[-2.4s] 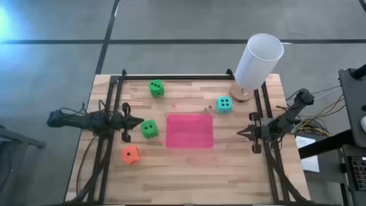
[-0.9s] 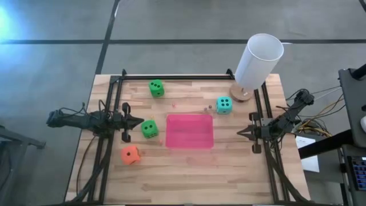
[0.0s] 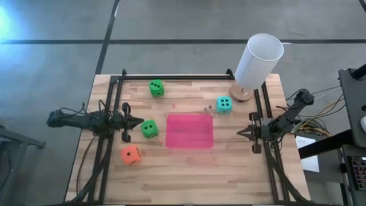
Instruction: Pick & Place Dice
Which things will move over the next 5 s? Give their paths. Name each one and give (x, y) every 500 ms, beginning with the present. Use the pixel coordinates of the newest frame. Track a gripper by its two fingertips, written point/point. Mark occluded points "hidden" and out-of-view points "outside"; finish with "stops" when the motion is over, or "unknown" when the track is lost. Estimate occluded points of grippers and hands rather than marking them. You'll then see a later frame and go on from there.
robot's left gripper: (144, 121)/(144, 121) (144, 121)/(144, 121) (144, 121)/(144, 121) (144, 121)/(144, 121) (139, 117)/(139, 118) (140, 117)/(140, 117) (149, 119)/(149, 120) (152, 121)/(152, 121) (152, 121)/(152, 121) (152, 115)/(152, 116) (151, 111)/(151, 111)
robot's right gripper: (237, 133)/(237, 133) (237, 133)/(237, 133) (240, 130)/(240, 130) (248, 127)/(248, 127) (252, 123)/(252, 123) (248, 120)/(248, 120) (240, 124)/(240, 123) (242, 124)/(242, 124) (242, 124)/(242, 123) (239, 122)/(240, 115) (234, 120)/(236, 113)

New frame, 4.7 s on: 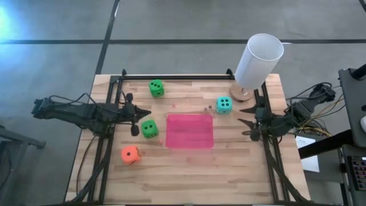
robot's right gripper: (238, 119)/(239, 112) (233, 119)/(234, 112) (232, 118)/(233, 112) (230, 118)/(232, 111) (229, 116)/(231, 109) (229, 115)/(231, 109) (226, 116)/(228, 109) (219, 119)/(221, 112) (219, 116)/(221, 106) (220, 114)/(222, 100) (221, 112)/(223, 99)

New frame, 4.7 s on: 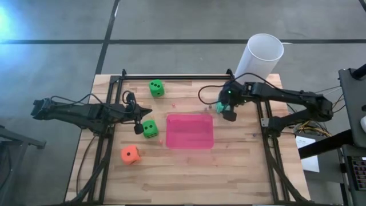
turquoise die: (224, 105) (224, 105) (224, 105) (224, 105) (224, 106) (224, 108) (224, 108) (223, 109) (218, 112) (208, 119) (202, 124)
robot's right gripper: (220, 113)/(222, 99) (222, 111)/(223, 98) (224, 111)/(224, 98) (223, 110)/(223, 98) (223, 113)/(223, 101) (224, 115)/(224, 103) (224, 116)/(223, 104) (223, 115)/(223, 105) (218, 116)/(217, 105) (207, 125)/(207, 113) (201, 130)/(202, 117)

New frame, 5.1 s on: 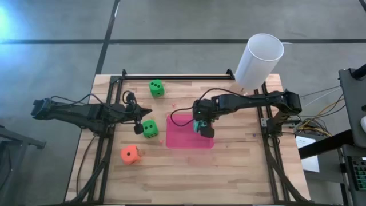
robot's left gripper: (152, 110)/(152, 111) (152, 110)/(152, 111) (152, 110)/(152, 111) (152, 110)/(152, 111) (152, 110)/(152, 111) (152, 110)/(152, 111) (152, 110)/(152, 111) (152, 110)/(152, 111) (164, 118)/(164, 119) (176, 124)/(176, 124) (187, 125)/(187, 125)

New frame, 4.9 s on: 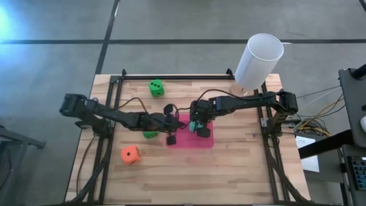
robot's left gripper: (186, 125)/(186, 125) (190, 125)/(190, 125) (194, 124)/(194, 124) (198, 125)/(198, 125) (197, 125)/(197, 125) (198, 125)/(198, 125) (199, 124)/(199, 124) (198, 123)/(198, 123) (197, 123)/(197, 123) (196, 124)/(196, 125) (194, 124)/(194, 124)

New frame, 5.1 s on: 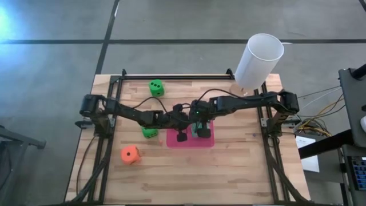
robot's left gripper: (193, 123)/(193, 123) (188, 122)/(188, 122) (179, 120)/(179, 120) (177, 119)/(177, 120) (177, 119)/(177, 120) (177, 121)/(177, 121) (178, 124)/(178, 125) (181, 128)/(181, 128) (180, 132)/(180, 132) (178, 132)/(178, 133) (170, 128)/(170, 129)
robot's right gripper: (195, 132)/(194, 118) (196, 134)/(195, 120) (195, 135)/(193, 121) (195, 132)/(195, 118) (197, 128)/(196, 114) (197, 126)/(197, 112) (198, 126)/(199, 112) (198, 127)/(198, 113) (201, 126)/(201, 111) (204, 122)/(205, 107) (212, 120)/(214, 105)

